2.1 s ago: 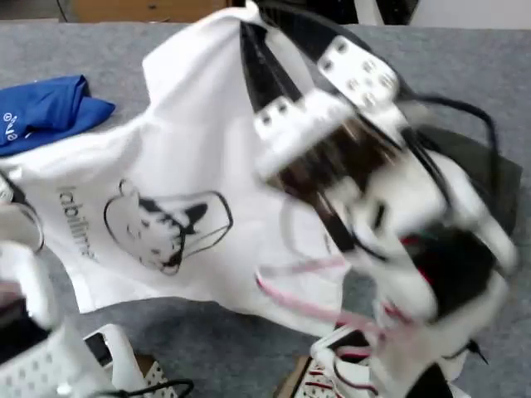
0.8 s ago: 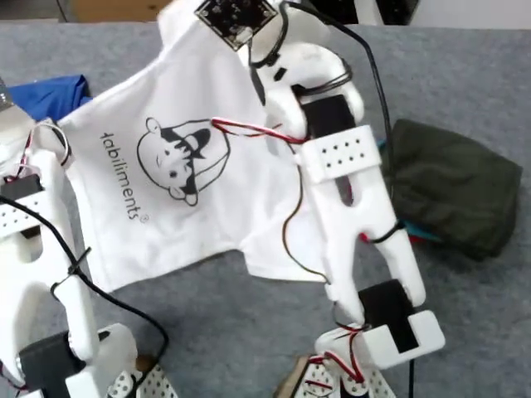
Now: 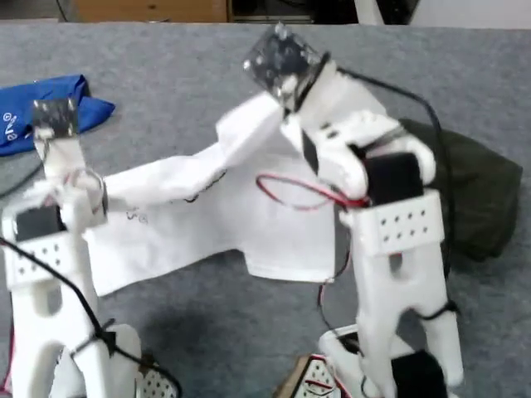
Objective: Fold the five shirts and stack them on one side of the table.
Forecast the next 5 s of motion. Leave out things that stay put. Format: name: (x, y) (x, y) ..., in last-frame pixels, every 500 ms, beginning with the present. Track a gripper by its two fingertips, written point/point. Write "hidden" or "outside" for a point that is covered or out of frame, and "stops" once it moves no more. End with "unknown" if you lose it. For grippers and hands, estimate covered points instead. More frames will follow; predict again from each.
left gripper: (94, 198)/(100, 198) (104, 236)/(109, 236) (109, 252)/(114, 252) (112, 261)/(118, 261) (99, 260)/(120, 257) (104, 228)/(126, 223) (104, 205)/(117, 201) (99, 204)/(111, 200) (95, 209)/(107, 204) (99, 223)/(111, 218) (104, 237)/(115, 232)
right gripper: (305, 126)/(310, 122) (324, 197)/(329, 193) (331, 228)/(336, 223) (334, 238)/(339, 233) (332, 246)/(341, 225) (318, 199)/(330, 182) (302, 151)/(312, 142) (299, 142)/(309, 134) (300, 141)/(309, 133) (297, 190)/(305, 183) (293, 240)/(301, 234)

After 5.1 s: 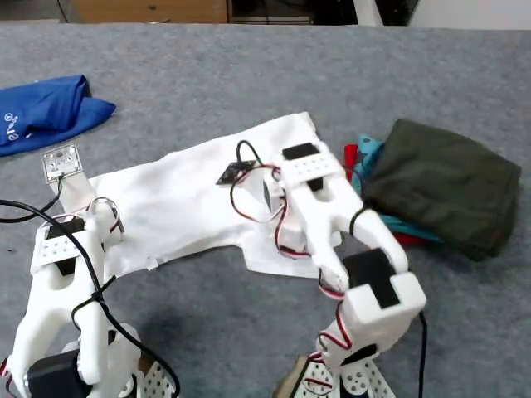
left gripper: (105, 240)/(116, 235) (95, 245)/(106, 240) (95, 245)/(106, 240) (96, 245)/(107, 240) (96, 245)/(107, 240) (105, 248)/(116, 243) (114, 253)/(125, 249) (108, 261)/(120, 256) (89, 243)/(100, 239) (94, 204)/(105, 199) (82, 196)/(92, 190)
right gripper: (292, 250)/(300, 244) (283, 245)/(291, 238) (267, 238)/(275, 231) (265, 251)/(272, 244) (263, 264)/(270, 257) (275, 229)/(282, 222) (289, 184)/(296, 178) (299, 154)/(307, 147) (302, 143)/(311, 137) (307, 136)/(315, 129) (303, 142)/(312, 135)

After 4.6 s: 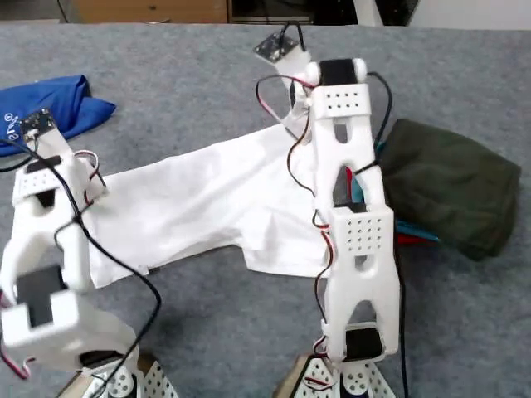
left gripper: (92, 198)/(103, 192) (80, 195)/(90, 189) (70, 191)/(80, 184) (72, 229)/(83, 223) (64, 231)/(74, 224) stops
right gripper: (306, 138)/(314, 131) (303, 143)/(311, 136) (309, 133)/(317, 126) (287, 181)/(296, 176) (301, 241)/(309, 236) (307, 260)/(315, 254) (307, 247)/(315, 241) (285, 262)/(293, 255) (279, 264)/(288, 252) (283, 276)/(293, 258) (286, 286)/(295, 265)

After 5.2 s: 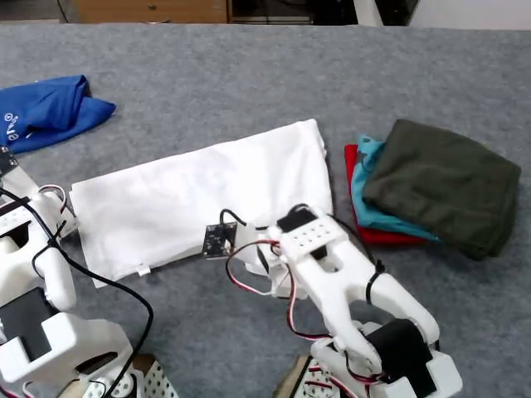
white printed T-shirt: (215, 203) (215, 203) (213, 207) (206, 203) (202, 199) (199, 198) stops
right gripper: (286, 286)/(295, 265) (287, 278)/(290, 271) (284, 254)/(287, 248) (276, 221)/(280, 215) (269, 200)/(273, 194) (267, 189)/(271, 179) (267, 185)/(272, 169) (256, 188)/(262, 170) (229, 201)/(236, 188) (220, 201)/(226, 190) (226, 190)/(231, 180)

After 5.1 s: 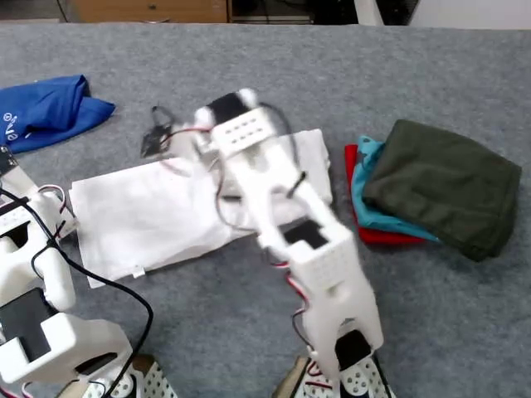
white printed T-shirt: (197, 198) (197, 198) (197, 198) (197, 198) (197, 198) (197, 198) (197, 198) (197, 198) (189, 199) (168, 201) (133, 203)
left gripper: (64, 231)/(74, 224) (64, 231)/(74, 224) (64, 231)/(74, 224) (49, 231)/(63, 221) (61, 232)/(81, 221) (71, 233)/(96, 221) (75, 236)/(97, 226) (78, 240)/(100, 229) (73, 235)/(90, 226) (57, 224)/(62, 221) (10, 192)/(16, 189)
right gripper: (227, 187)/(233, 177) (283, 164)/(290, 157) (304, 153)/(311, 145) (351, 116)/(360, 110) (364, 117)/(374, 114) (375, 119)/(385, 117) (376, 122)/(386, 120) stops

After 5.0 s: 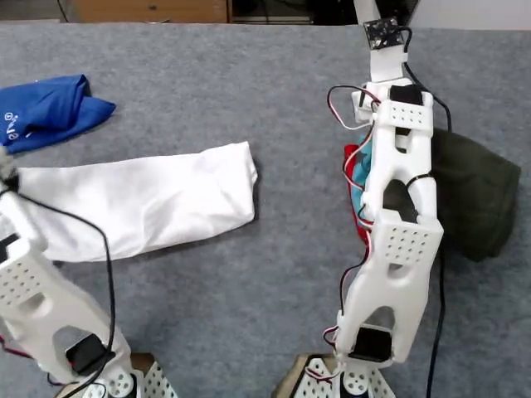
white printed T-shirt: (133, 203) (162, 193) (181, 192) (193, 192) (198, 190) stops
left gripper: (10, 192)/(16, 189) (140, 154)/(147, 151) (207, 153)/(213, 151) (231, 151)/(238, 149) (240, 158)/(260, 153) (233, 165)/(254, 159) (212, 174)/(224, 172) (227, 191)/(235, 191) (183, 163)/(192, 163) (192, 165)/(200, 165) (224, 176)/(232, 177)

